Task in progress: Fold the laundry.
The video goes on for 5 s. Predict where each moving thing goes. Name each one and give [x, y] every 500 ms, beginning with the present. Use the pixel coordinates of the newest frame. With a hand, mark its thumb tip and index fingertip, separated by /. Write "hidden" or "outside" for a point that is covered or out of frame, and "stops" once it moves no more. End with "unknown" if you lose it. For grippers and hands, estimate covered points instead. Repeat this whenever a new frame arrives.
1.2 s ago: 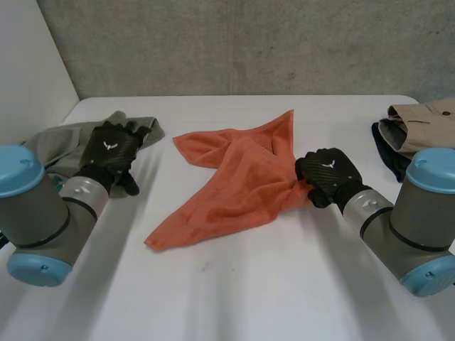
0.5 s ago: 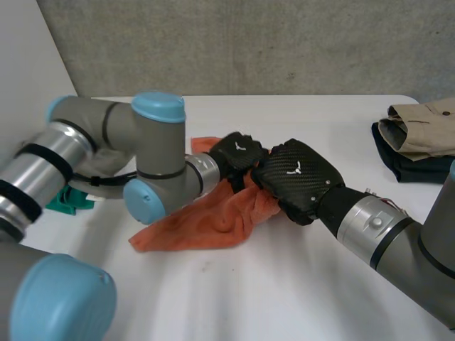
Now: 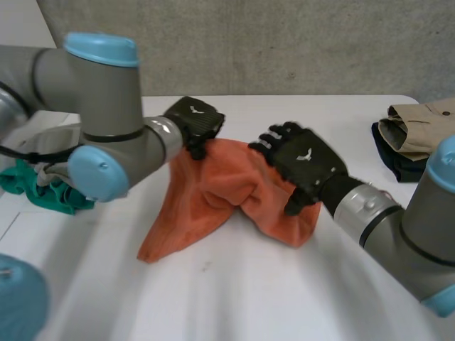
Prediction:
orange towel: [227, 192] [202, 153] [186, 139] [184, 151] [207, 157] [244, 168] [241, 164] [238, 161] [236, 160] [235, 161] [239, 185]
left robot hand: [199, 156]/[216, 135] [184, 98]/[194, 74] [170, 68]/[175, 43] [165, 73]/[169, 49] [159, 105]/[164, 83] [142, 159]/[151, 137] [138, 164]/[152, 130] [133, 168]/[154, 123] [133, 178]/[153, 137] [137, 192]/[151, 163] [119, 212]/[136, 196]
right robot hand: [289, 211]/[251, 146] [272, 219]/[258, 154] [274, 219]/[275, 156] [280, 210]/[280, 162] [300, 182]/[293, 156] [357, 152]/[343, 127] [354, 176]/[338, 140] [351, 200]/[332, 153] [349, 202]/[335, 164] [347, 190]/[343, 174] [405, 190]/[386, 173]

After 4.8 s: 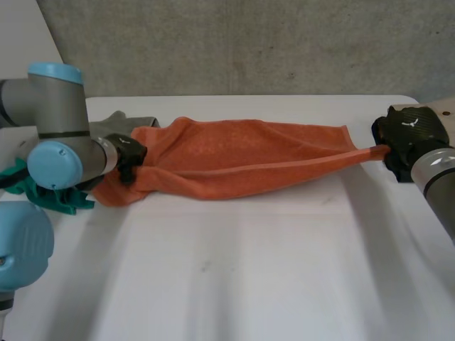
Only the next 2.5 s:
orange towel: [232, 159] [249, 224] [249, 114] [240, 124] [234, 153] [233, 159]
left robot hand: [129, 180]/[141, 163] [104, 260]/[128, 244] [109, 54]/[119, 32] [121, 130]/[129, 112] [112, 174]/[122, 147] [116, 208]/[127, 181]
right robot hand: [388, 158]/[379, 143] [431, 239]/[396, 217] [405, 71]/[400, 48] [372, 131]/[366, 115] [369, 171]/[360, 151] [371, 180]/[361, 160]

